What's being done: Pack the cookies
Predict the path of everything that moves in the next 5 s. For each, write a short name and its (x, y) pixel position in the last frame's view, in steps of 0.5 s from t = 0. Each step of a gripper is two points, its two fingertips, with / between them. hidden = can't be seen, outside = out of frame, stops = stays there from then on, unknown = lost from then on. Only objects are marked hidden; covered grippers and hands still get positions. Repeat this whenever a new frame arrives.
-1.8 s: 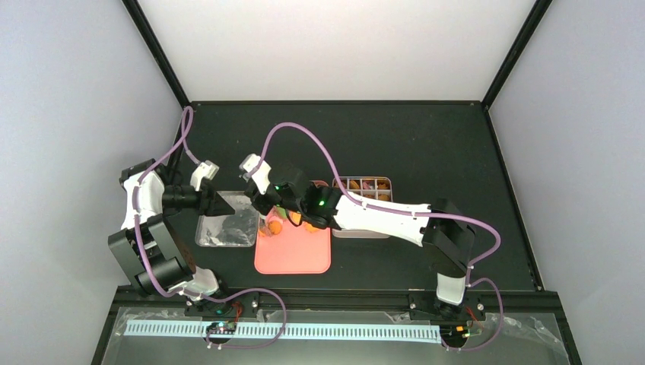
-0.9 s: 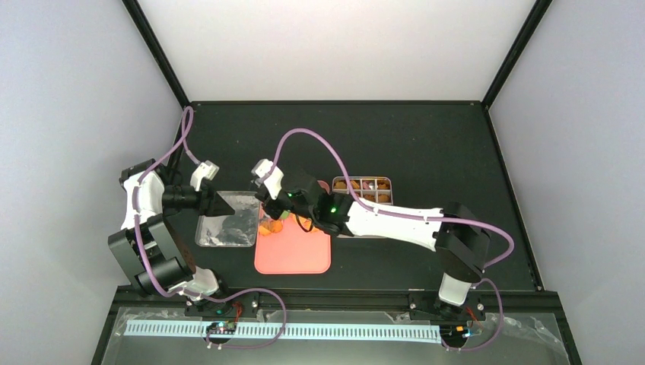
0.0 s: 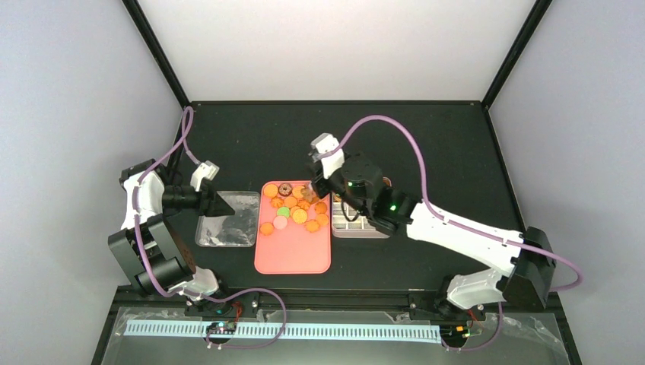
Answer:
metal tongs with white handles: (321, 188) (355, 188) (353, 192) (356, 187) (366, 179) (364, 180) (361, 185) (359, 188) (356, 188) (323, 203) (294, 214)
orange flower-shaped cookie: (309, 196) (345, 196) (340, 201) (345, 195) (355, 189) (351, 192) (345, 200) (340, 206) (338, 210) hidden hidden
right gripper: (317, 193)/(322, 198) (353, 191)/(357, 197) (352, 195)/(356, 201) (354, 189)/(358, 195) (361, 179)/(365, 185) (361, 182)/(365, 188) (360, 184)/(366, 193) (358, 183)/(366, 196) (354, 180)/(364, 197) (319, 196)/(332, 210) (288, 207)/(301, 219)

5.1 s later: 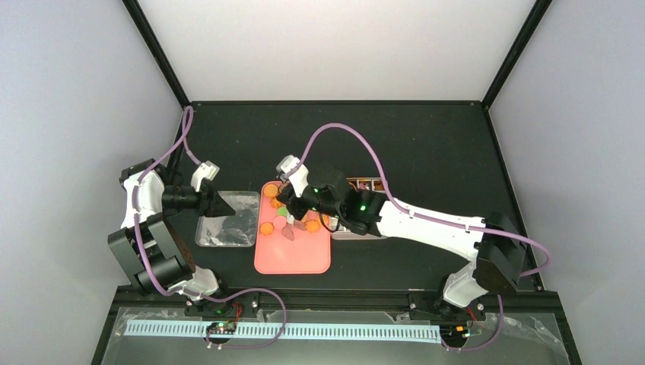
metal tongs with white handles: (293, 213) (282, 208) (281, 211) (283, 209) (282, 205) (278, 204) (274, 210) (270, 219) (269, 215) (269, 215) (275, 214)
right gripper: (287, 207)/(300, 219) (276, 205)/(287, 212) (275, 209)/(286, 216) (277, 208)/(288, 215) (276, 205)/(286, 211) (273, 206)/(282, 211) (269, 215)/(278, 218) (265, 222)/(275, 227) (263, 218)/(273, 221) (263, 217)/(271, 220) (269, 218)/(277, 220)

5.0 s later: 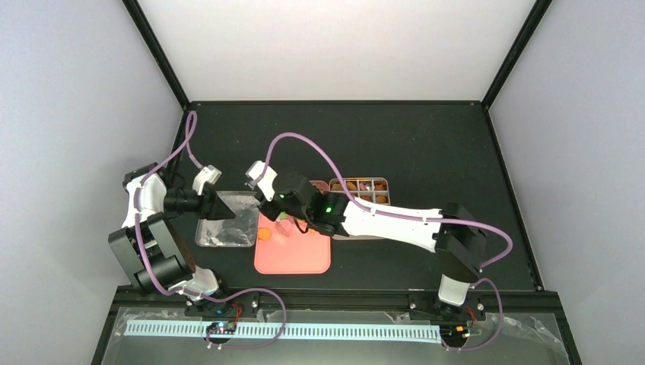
metal tongs with white handles: (275, 214) (304, 210) (335, 201) (371, 196) (381, 198) (368, 201) (351, 205) (353, 203) (353, 200) stops
pink round cookie: (284, 227) (304, 222) (327, 211) (363, 206) (375, 208) (364, 208) (349, 213) stops
cookie tin with white dividers: (360, 209) (360, 209) (365, 205) (370, 203) (372, 201) (364, 203) (355, 209) stops
right gripper: (269, 218)/(277, 220) (300, 215)/(308, 219) (336, 203)/(342, 208) (369, 197)/(375, 202) (378, 196)/(384, 201) (365, 201)/(371, 205) (346, 207)/(354, 210) (348, 206)/(356, 208) (347, 202)/(356, 203) (347, 200)/(357, 200) (348, 197)/(358, 197)

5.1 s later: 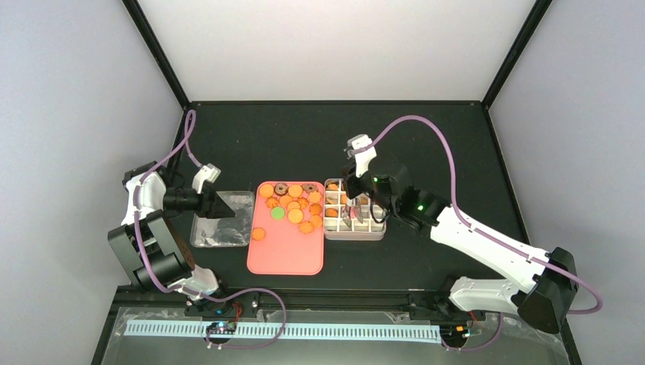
metal tongs with white handles: (353, 198) (343, 185) (335, 180) (297, 213) (273, 234) (273, 234) (273, 233) (272, 234) (272, 235) (273, 236) (270, 241)
orange scalloped cookie: (305, 227) (305, 227) (305, 227) (305, 239) (305, 246) stops
left gripper: (235, 213)/(234, 216) (235, 213)/(234, 216) (235, 213)/(234, 216) (237, 218)/(235, 221) (243, 224)/(242, 228) (258, 233)/(258, 240) (260, 234)/(261, 243) (262, 236)/(263, 245) stops
right gripper: (348, 197)/(359, 196) (338, 182)/(347, 189) (332, 174)/(339, 185) (342, 174)/(349, 186) (350, 176)/(356, 189) (353, 180)/(359, 193) (346, 187)/(352, 198) (319, 207)/(326, 213) (308, 216)/(314, 221) (301, 222)/(307, 227) (299, 227)/(304, 230)

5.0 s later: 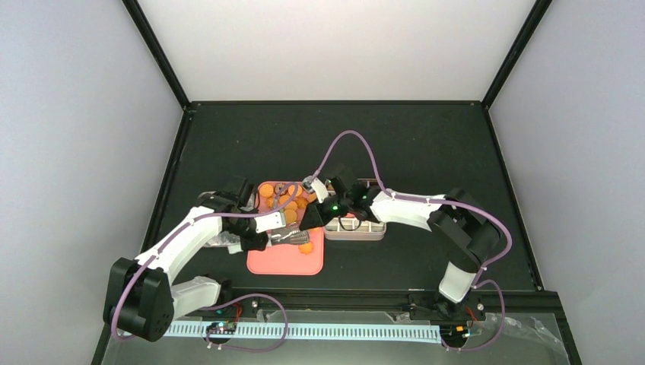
metal tongs with white handles: (270, 241) (270, 249) (270, 249) (270, 248) (268, 247) (268, 246) (272, 239) (273, 241) (277, 230) (289, 198) (295, 168)
left gripper: (262, 239)/(263, 250) (260, 239)/(261, 249) (257, 239)/(257, 248) (252, 239)/(251, 248) (249, 241)/(247, 250) (248, 239)/(247, 248) (251, 232)/(247, 242) (253, 234)/(249, 244) (255, 229)/(253, 239) (263, 217)/(266, 226) (272, 199)/(278, 210)
right gripper: (299, 227)/(304, 230) (301, 219)/(306, 222) (309, 209)/(312, 213) (315, 212)/(319, 216) (315, 210)/(319, 216) (312, 220)/(317, 224) (303, 236)/(310, 240) (305, 231)/(311, 236) (308, 224)/(314, 231) (317, 201)/(322, 206) (323, 179)/(326, 184)

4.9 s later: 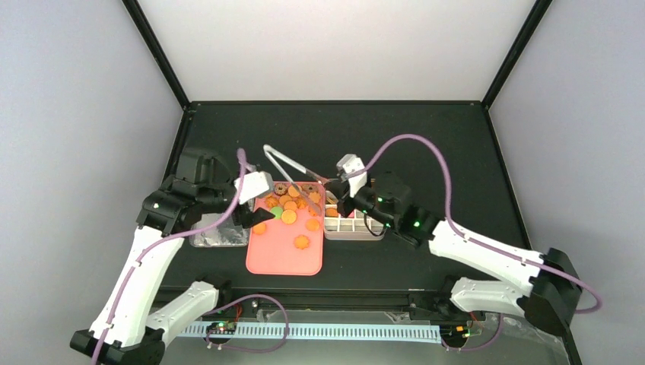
metal tongs with white handles: (297, 175) (290, 149) (289, 137) (286, 136) (273, 139) (265, 146) (268, 165) (277, 190) (284, 210) (282, 215) (281, 219)
left gripper: (268, 208)/(275, 216) (284, 176)/(285, 194) (277, 159)/(280, 178) (273, 142)/(276, 158) (272, 140)/(276, 149) (273, 150)/(277, 155) (277, 173)/(281, 179) (283, 198)/(285, 204) (289, 217)/(289, 223) (288, 221)/(287, 227) (287, 223)/(285, 230)
right gripper: (324, 184)/(328, 189) (321, 165)/(320, 170) (322, 156)/(320, 161) (317, 156)/(315, 161) (304, 158)/(302, 163) (296, 160)/(291, 169) (296, 164)/(286, 183) (297, 172)/(292, 200) (298, 178)/(294, 211) (295, 186)/(290, 217) (295, 197)/(287, 221)

